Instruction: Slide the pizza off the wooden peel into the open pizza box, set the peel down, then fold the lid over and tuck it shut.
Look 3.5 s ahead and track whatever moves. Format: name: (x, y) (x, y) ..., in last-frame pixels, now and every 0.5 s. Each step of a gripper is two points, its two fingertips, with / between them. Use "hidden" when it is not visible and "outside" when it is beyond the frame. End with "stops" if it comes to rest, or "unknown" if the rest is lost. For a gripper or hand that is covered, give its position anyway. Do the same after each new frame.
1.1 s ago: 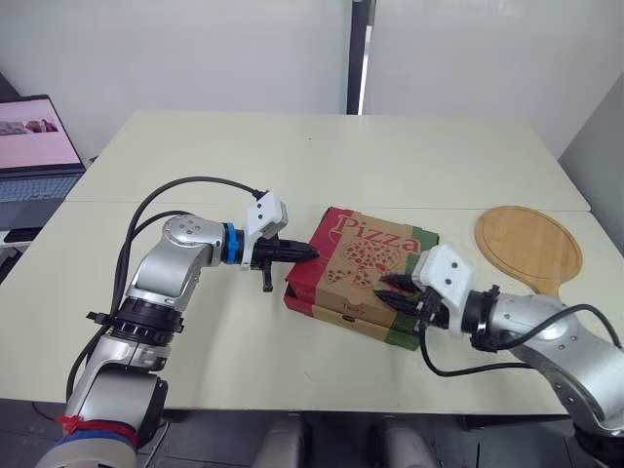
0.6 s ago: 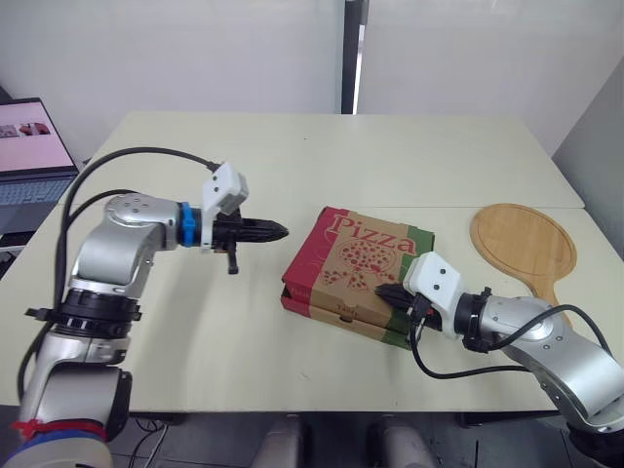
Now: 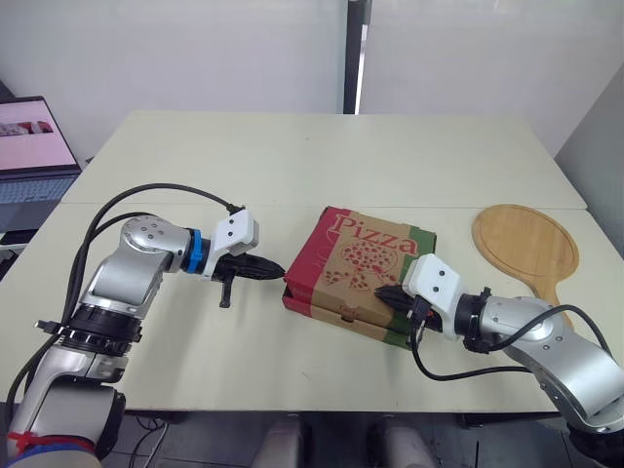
left gripper: (286, 271)/(285, 274) (292, 274)/(290, 278) (293, 265)/(292, 269) (306, 270)/(305, 273) (273, 258)/(272, 261) (295, 287)/(294, 291) (238, 302)/(237, 306) (162, 315)/(161, 319)
right gripper: (374, 292)/(376, 289) (373, 297)/(375, 293) (371, 306)/(372, 302) (377, 292)/(379, 288) (435, 263)/(437, 260) (429, 263)/(431, 259) (477, 275)/(479, 271) (539, 290)/(541, 286)

